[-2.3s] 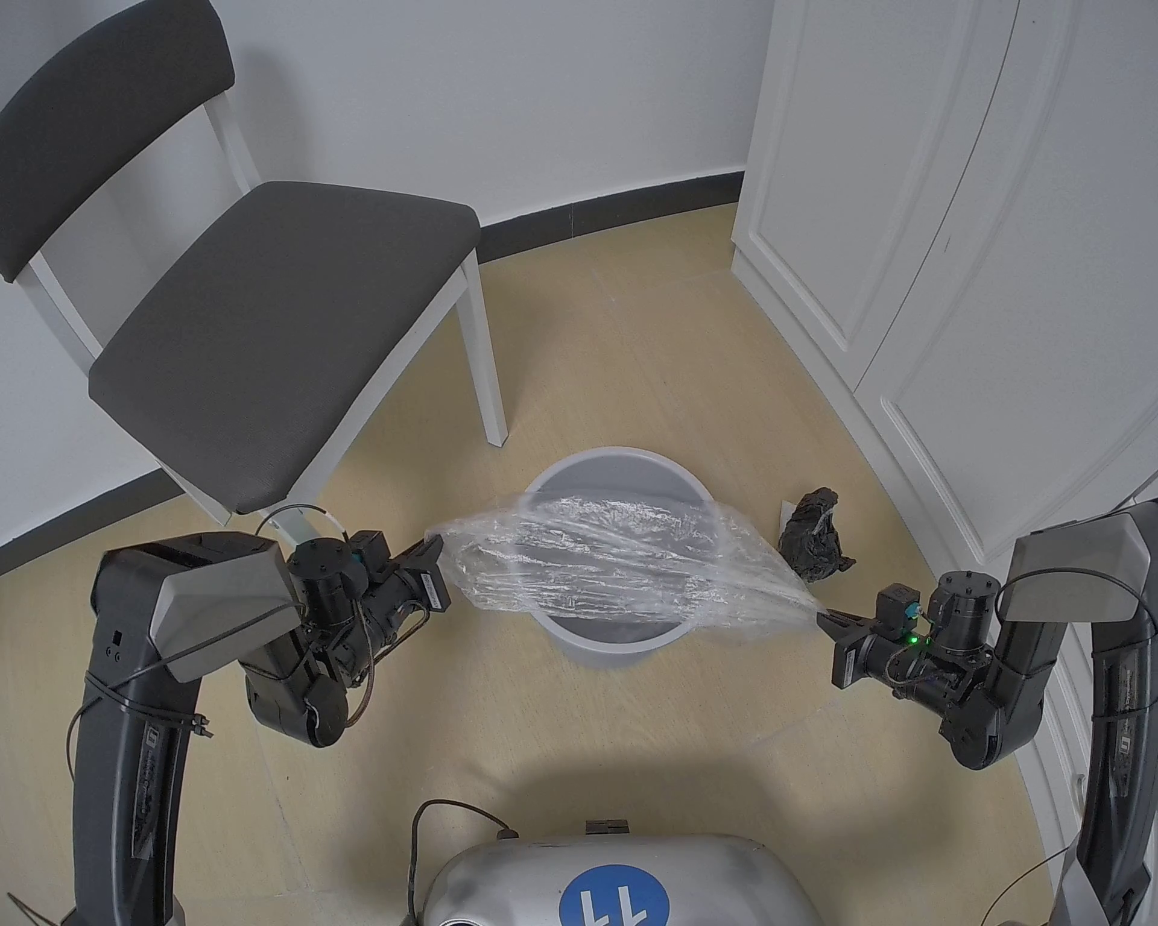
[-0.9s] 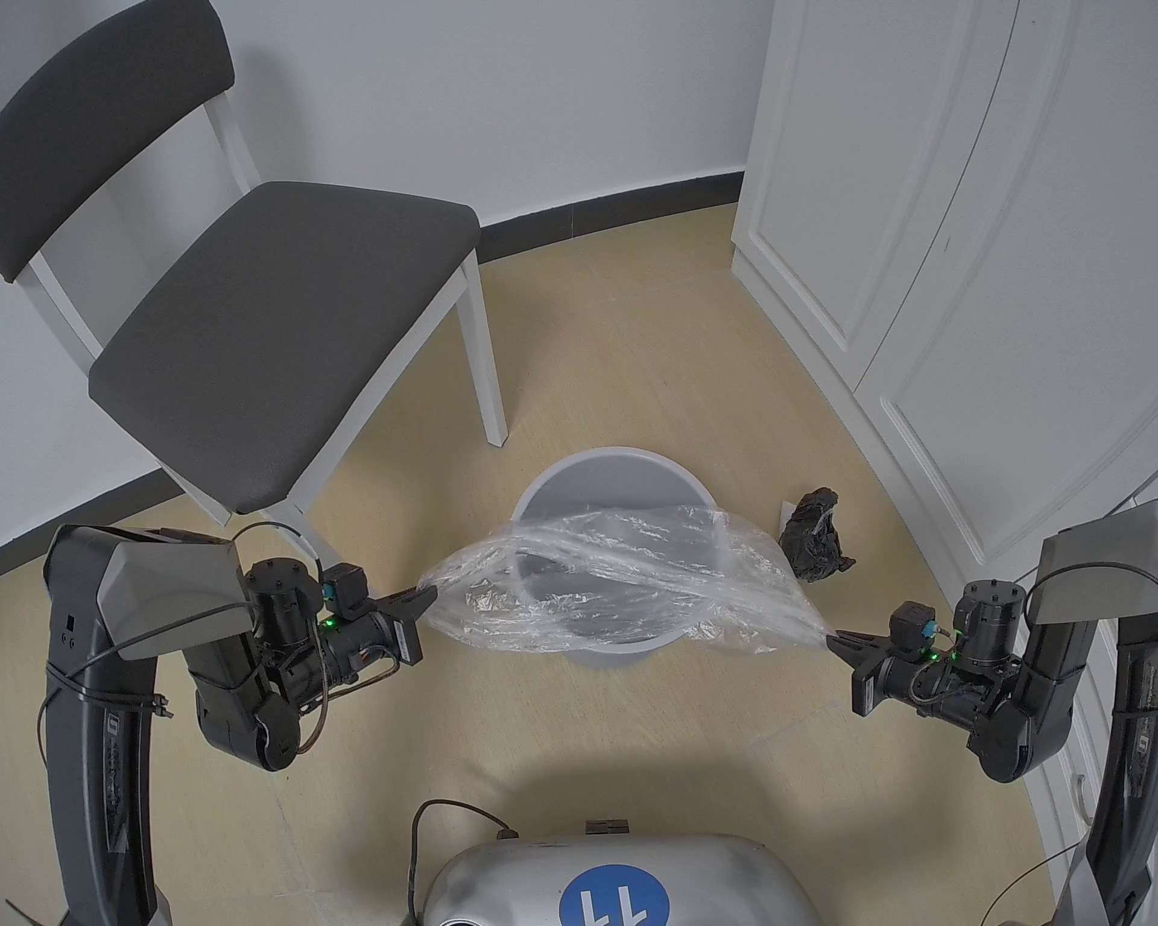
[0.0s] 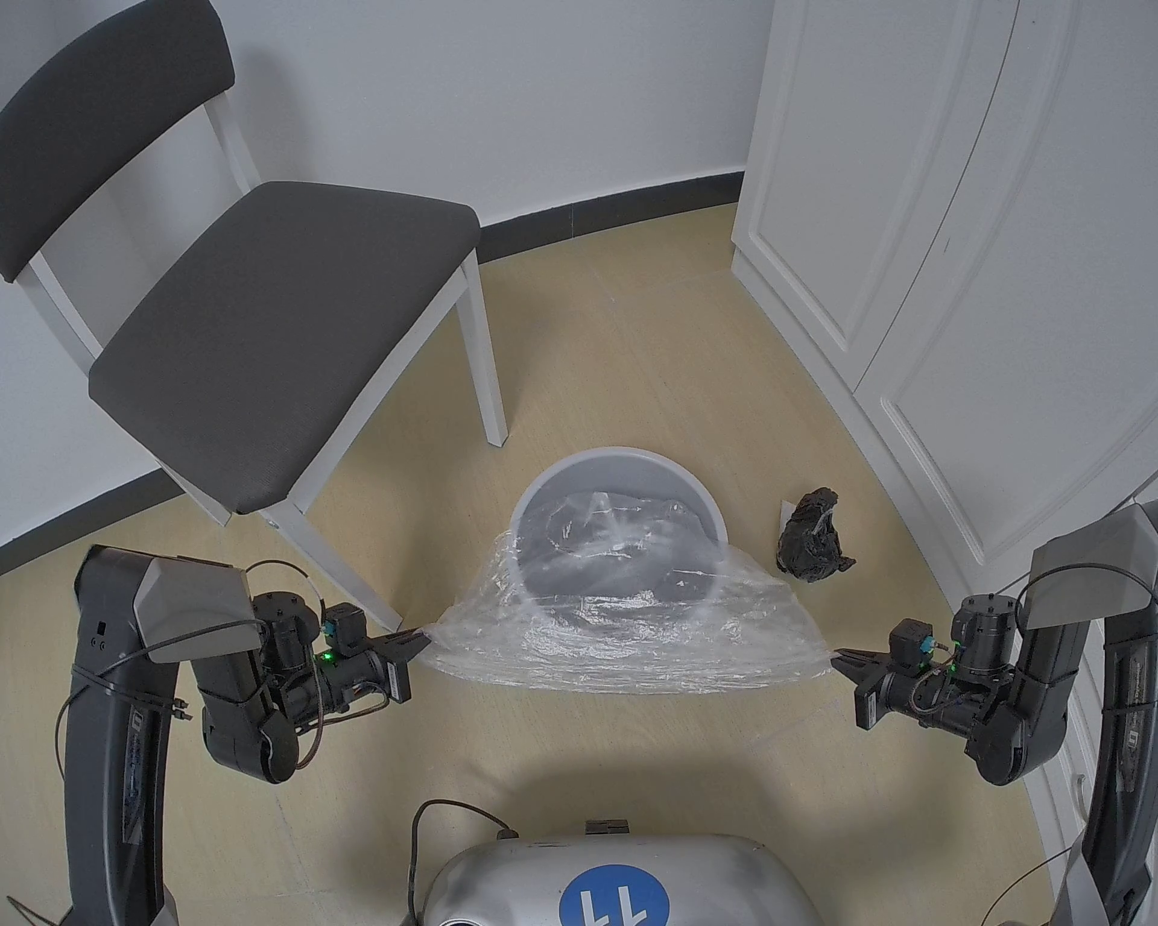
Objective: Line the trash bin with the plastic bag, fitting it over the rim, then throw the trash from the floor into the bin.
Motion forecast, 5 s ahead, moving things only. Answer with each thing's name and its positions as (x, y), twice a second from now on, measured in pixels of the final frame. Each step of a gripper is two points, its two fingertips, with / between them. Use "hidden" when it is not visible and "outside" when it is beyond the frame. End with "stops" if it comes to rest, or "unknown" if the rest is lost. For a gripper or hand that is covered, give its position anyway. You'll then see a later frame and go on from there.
clear plastic bag: (626, 608) (618, 589) (617, 595) (619, 597) (621, 599) (617, 586) stops
robot's left gripper: (427, 635)/(430, 636) (415, 588)/(419, 589) (419, 601)/(422, 603) (408, 611)/(411, 613) (419, 618)/(422, 620) (405, 596)/(408, 598) (409, 585)/(412, 586) (420, 559)/(424, 559) (430, 562)/(433, 563) (429, 560)/(451, 564) (400, 556)/(470, 574)
robot's right gripper: (835, 660)/(837, 658) (830, 631)/(833, 629) (827, 642)/(830, 640) (833, 636)/(835, 634) (830, 626)/(833, 624) (831, 599)/(834, 598) (825, 579)/(828, 578) (814, 558)/(817, 557) (815, 560)/(817, 560) (821, 560)/(824, 560) (831, 589)/(834, 588)

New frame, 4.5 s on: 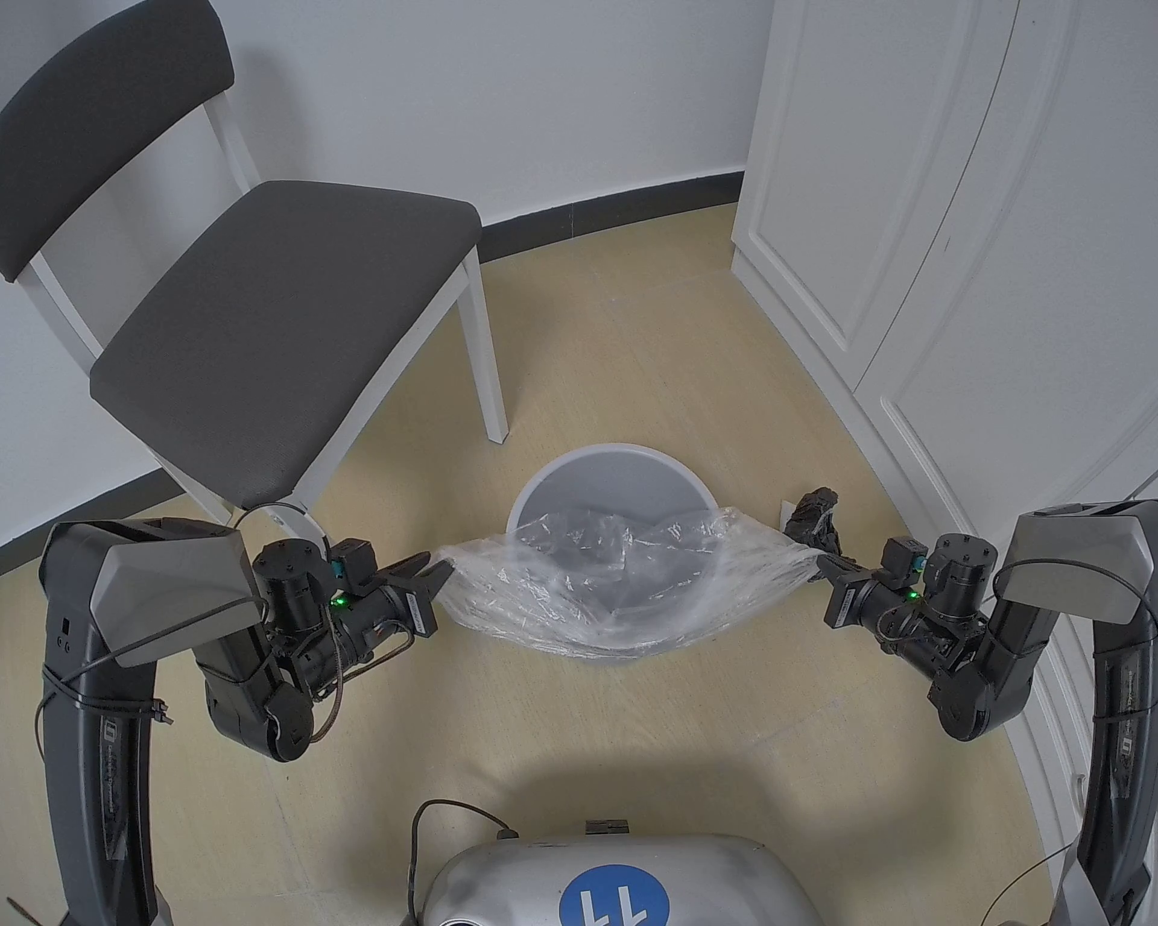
clear plastic bag: (622, 581) (617, 582) (615, 591) (602, 585) (590, 573) (599, 571) (603, 571) (605, 574) stops
robot's left gripper: (429, 560)/(451, 564) (400, 556)/(470, 574) (405, 594)/(470, 635) (423, 607)/(488, 664) (461, 619)/(527, 697) (545, 575)/(604, 669) (548, 558)/(606, 642) (558, 562)/(613, 640) (562, 558)/(616, 635) (589, 585)/(592, 589) (599, 521)/(603, 525)
robot's right gripper: (821, 560)/(824, 560) (831, 589)/(834, 588) (839, 627)/(841, 625) (803, 636)/(805, 635) (781, 630)/(783, 630) (791, 609)/(794, 608) (798, 598)/(801, 598) (803, 591)/(806, 590) (805, 590)/(808, 589) (806, 596)/(809, 595) (809, 653)/(811, 650)

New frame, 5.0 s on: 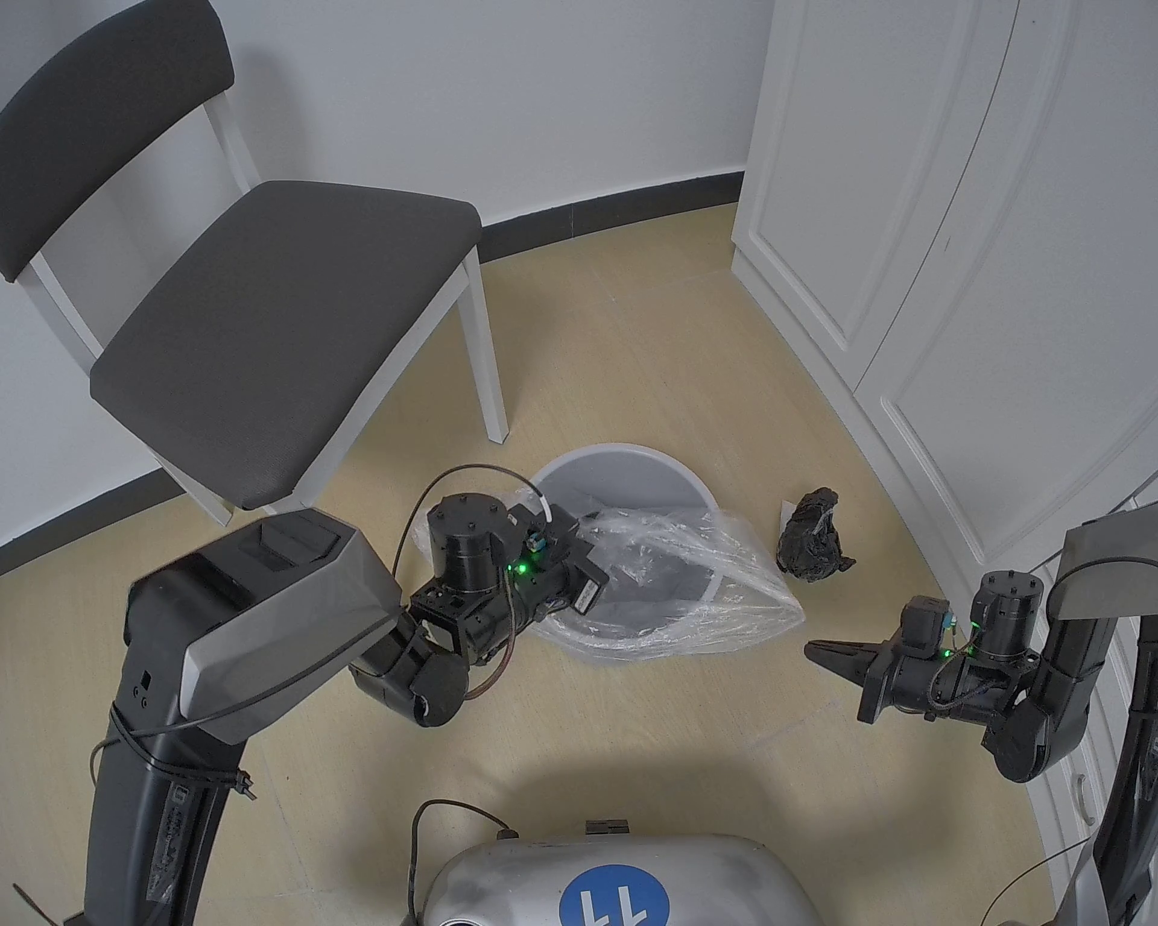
clear plastic bag: (612, 577) (613, 564) (621, 544) (619, 535) (622, 543) stops
robot's left gripper: (599, 521)/(603, 525) (615, 478)/(619, 480) (628, 433)/(632, 436) (624, 417)/(628, 420) (590, 403)/(665, 438) (582, 422)/(658, 466) (530, 436)/(608, 490) (489, 450)/(577, 498) (454, 490)/(544, 530) (438, 494)/(527, 531) (436, 493)/(524, 530)
robot's right gripper: (809, 653)/(811, 650) (816, 686)/(817, 683) (818, 683)/(820, 681) (819, 681)/(821, 678) (819, 681)/(821, 678) (823, 672)/(825, 669) (822, 577)/(825, 575) (775, 525)/(779, 523) (708, 493)/(745, 473) (664, 507)/(740, 464) (688, 487)/(703, 479)

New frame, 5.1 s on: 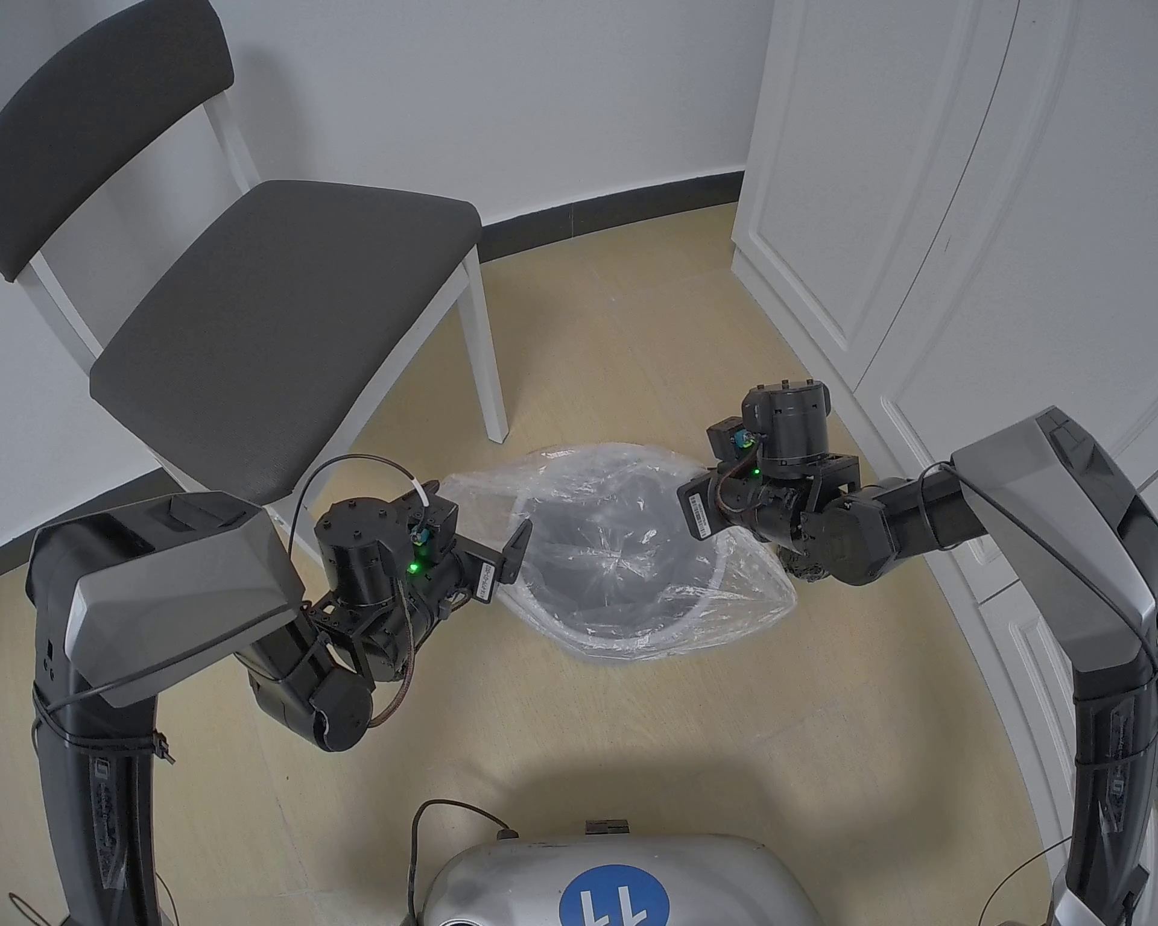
clear plastic bag: (624, 550) (625, 540) (626, 530) (626, 526) (624, 523) (626, 528) (629, 536) stops
robot's left gripper: (438, 491)/(525, 528) (447, 483)/(533, 517) (447, 473)/(533, 501) (441, 453)/(525, 472) (430, 427)/(514, 435) (433, 445)/(516, 449) (426, 448)/(508, 448) (449, 470)/(529, 480) (442, 459)/(523, 464) (441, 446)/(520, 445) (457, 452)/(535, 450)
robot's right gripper: (695, 478)/(699, 476) (697, 425)/(701, 424) (690, 413)/(694, 412) (696, 408)/(700, 408) (702, 407)/(712, 406) (689, 431)/(767, 425) (728, 442)/(804, 453) (729, 463)/(803, 478) (727, 447)/(796, 470) (718, 449)/(784, 473) (718, 448)/(780, 472)

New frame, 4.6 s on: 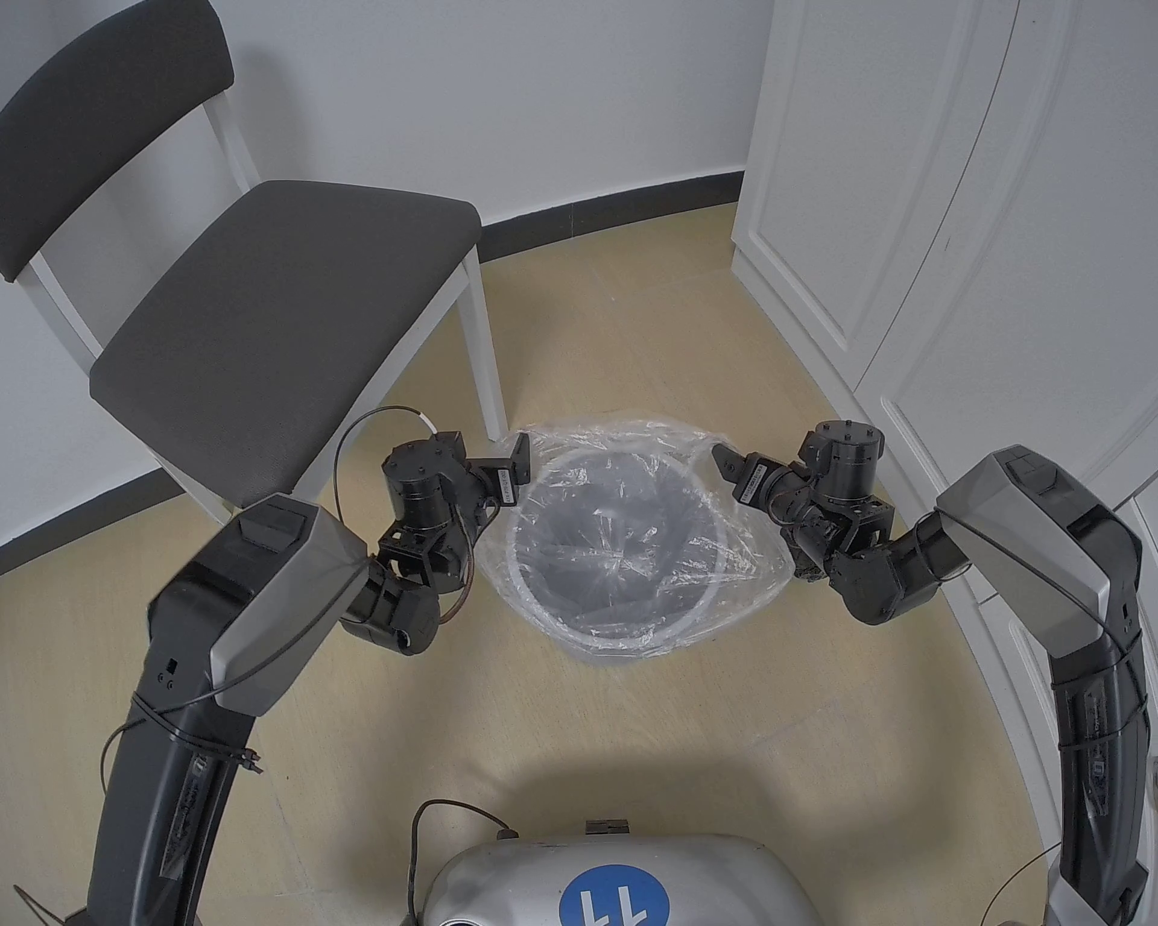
clear plastic bag: (631, 535) (631, 538) (630, 541) (636, 547) (642, 553) (647, 564) (651, 577) stops
round gray trash bin: (617, 552) (614, 551) (612, 550) (629, 561) (646, 572) stops
robot's left gripper: (444, 444)/(524, 442) (458, 451)/(535, 449) (454, 463)/(530, 461) (463, 482)/(543, 481) (453, 475)/(533, 474) (455, 480)/(532, 478) (455, 508)/(530, 509) (458, 525)/(532, 527) (454, 526)/(529, 527) (433, 514)/(513, 518) (427, 511)/(510, 518)
robot's right gripper: (719, 449)/(784, 473) (715, 450)/(776, 474) (716, 469)/(776, 492) (723, 464)/(785, 488) (725, 461)/(787, 484) (728, 467)/(789, 491) (732, 489)/(791, 511) (730, 506)/(789, 528) (727, 514)/(787, 535) (762, 506)/(825, 524) (776, 510)/(839, 527)

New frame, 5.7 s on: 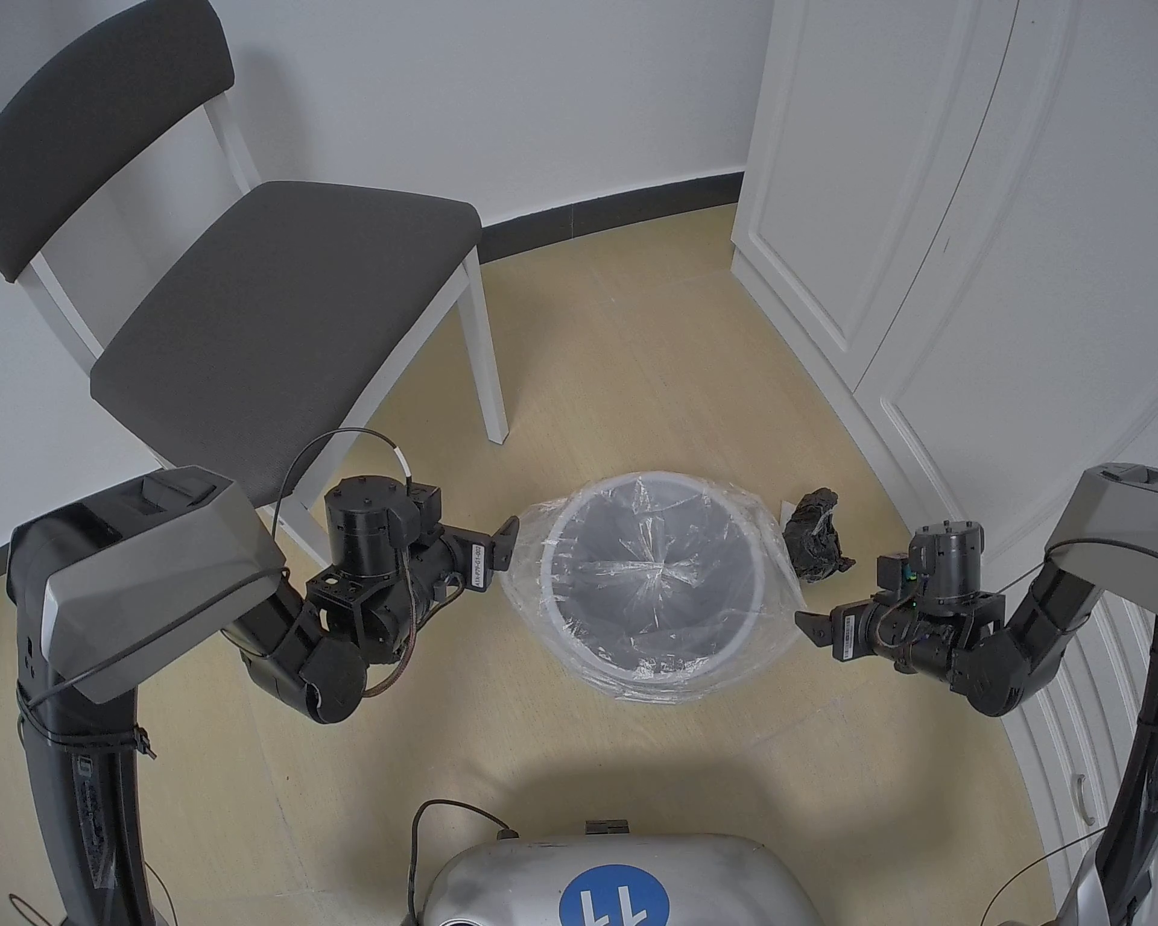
robot's left gripper: (425, 507)/(512, 525) (429, 506)/(517, 526) (433, 509)/(521, 529) (426, 556)/(512, 584) (450, 590)/(531, 619) (469, 604)/(546, 630) (486, 608)/(557, 639) (479, 575)/(545, 612) (466, 589)/(536, 627) (427, 581)/(510, 617) (400, 571)/(491, 601)
robot's right gripper: (801, 616)/(872, 600) (770, 625)/(840, 610) (742, 679)/(808, 660) (742, 653)/(811, 631) (775, 598)/(846, 578) (797, 559)/(867, 544) (804, 562)/(872, 547) (807, 573)/(873, 558) (809, 571)/(874, 558) (787, 533)/(846, 546) (768, 556)/(821, 579)

